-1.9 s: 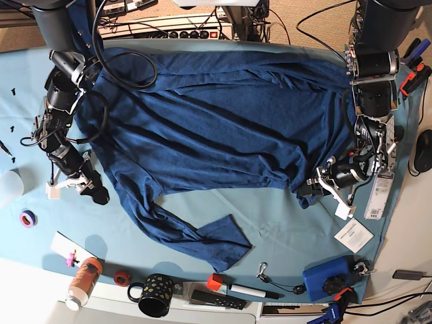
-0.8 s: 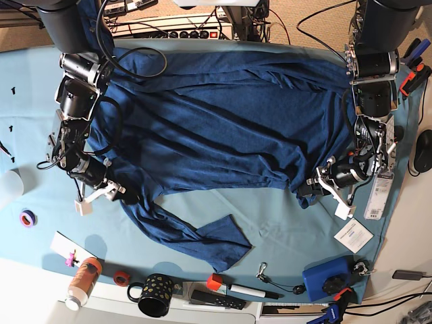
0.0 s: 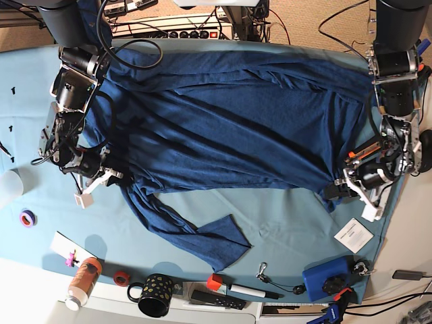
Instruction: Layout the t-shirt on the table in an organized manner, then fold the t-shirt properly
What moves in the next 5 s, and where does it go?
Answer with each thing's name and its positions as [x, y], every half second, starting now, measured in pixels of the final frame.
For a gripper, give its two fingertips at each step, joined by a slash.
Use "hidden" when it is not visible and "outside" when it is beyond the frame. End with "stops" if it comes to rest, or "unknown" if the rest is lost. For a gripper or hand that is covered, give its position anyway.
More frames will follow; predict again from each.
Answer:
blue long-sleeved t-shirt: [216, 130] [218, 128] [216, 127] [215, 123] [214, 117] [214, 114] stops
orange and black utility knife: [375, 145] [375, 145] [375, 145] [376, 145] [375, 146] [375, 149] [379, 153] stops
robot's left gripper: [331, 202]/[330, 202] [348, 200]/[347, 201] [344, 202]/[343, 203] [335, 189]/[334, 189] [354, 170]/[353, 171] [361, 164]/[360, 164] [360, 151]/[359, 152] stops
robot's right gripper: [134, 177]/[133, 177] [110, 180]/[109, 180] [107, 186]/[107, 186] [108, 163]/[108, 163] [107, 159]/[107, 159] [105, 152]/[104, 152] [107, 142]/[107, 142] [107, 141]/[107, 140] [110, 142]/[105, 139] [103, 137]/[97, 134] [96, 153]/[89, 150]

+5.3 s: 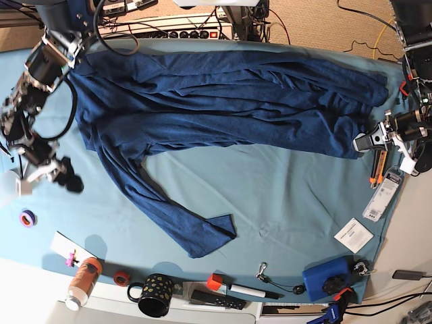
robot's right gripper: [85, 186]/[77, 183] [111, 198]/[99, 198] [114, 198]/[102, 196] [147, 199]/[136, 197] [146, 195]/[146, 195] [177, 199]/[176, 199] [193, 158]/[193, 159] [228, 104]/[228, 105] [238, 116]/[224, 127] [191, 200]/[173, 204] [199, 191]/[184, 188]

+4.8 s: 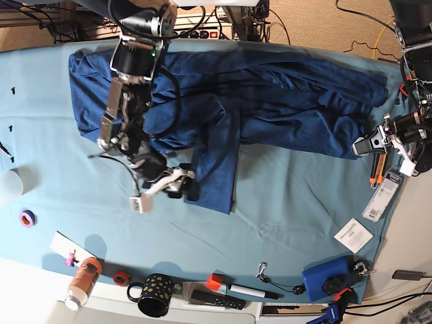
robot's left gripper: [363, 155]/[358, 158] [362, 155]/[358, 158] [363, 155]/[358, 158] [362, 155]/[358, 158] [362, 155]/[358, 158] [362, 156]/[357, 159] [362, 156]/[357, 159] [364, 161]/[359, 164] [379, 155]/[374, 159] [385, 129]/[380, 133] [375, 126]/[369, 128]
robot's right gripper: [202, 192]/[188, 191] [192, 190]/[177, 185] [211, 185]/[194, 184] [200, 185]/[199, 185] [256, 164]/[256, 164] [318, 126]/[317, 127] [324, 111]/[324, 112] [329, 124]/[320, 146] [238, 183]/[218, 192] [198, 172]/[179, 178] [175, 173]/[156, 176]

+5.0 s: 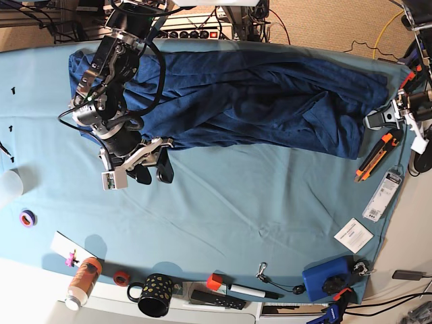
blue long-sleeved t-shirt: [221, 102] [221, 102] [221, 102] [221, 101] [221, 101] [221, 101] [221, 101] [223, 103] [219, 102] [204, 101] [191, 100]
orange and black utility knife: [379, 155] [376, 154] [373, 154] stops
white plastic blister pack: [383, 194] [382, 194] [381, 194] [375, 193] [371, 193] stops
robot's left gripper: [375, 126]/[369, 128] [357, 122]/[350, 124] [353, 123]/[347, 124] [345, 124]/[338, 122] [342, 117]/[337, 116] [339, 115]/[339, 115] [340, 120]/[339, 119] [359, 136]/[359, 136] [337, 138]/[337, 137] [277, 118]/[277, 117] [227, 115]/[227, 114]
robot's right gripper: [175, 173]/[156, 176] [161, 171]/[142, 174] [161, 170]/[142, 174] [160, 170]/[142, 173] [160, 170]/[142, 173] [160, 170]/[141, 173] [160, 170]/[141, 173] [160, 170]/[141, 173] [148, 170]/[129, 172] [85, 164]/[69, 158] [42, 147]/[28, 140]

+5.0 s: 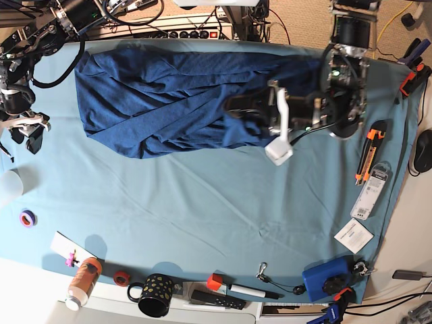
robot's left gripper: [227, 115]/[227, 114] [203, 113]/[203, 111] [205, 121]/[199, 107] [227, 132]/[227, 131] [264, 140]/[264, 140] [300, 136]/[291, 126] [295, 128]/[287, 119] [296, 130]/[285, 119] [298, 130]/[287, 119] [298, 130]/[287, 118] [274, 122]/[273, 120]

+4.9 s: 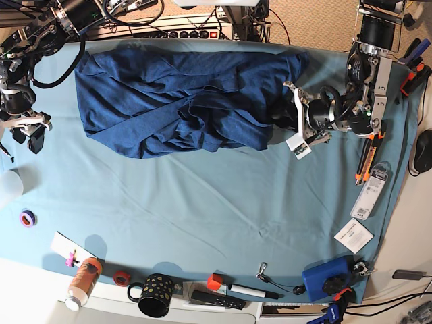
robot's left gripper: [276, 124]/[269, 116] [264, 126]/[264, 124] [253, 123]/[253, 122] [236, 93]/[236, 92] [200, 82]/[199, 81] [189, 86]/[186, 69] [218, 123]/[217, 122] [205, 91]/[204, 90] [165, 77]/[164, 76] [205, 122]/[205, 121] [182, 100]/[182, 99]

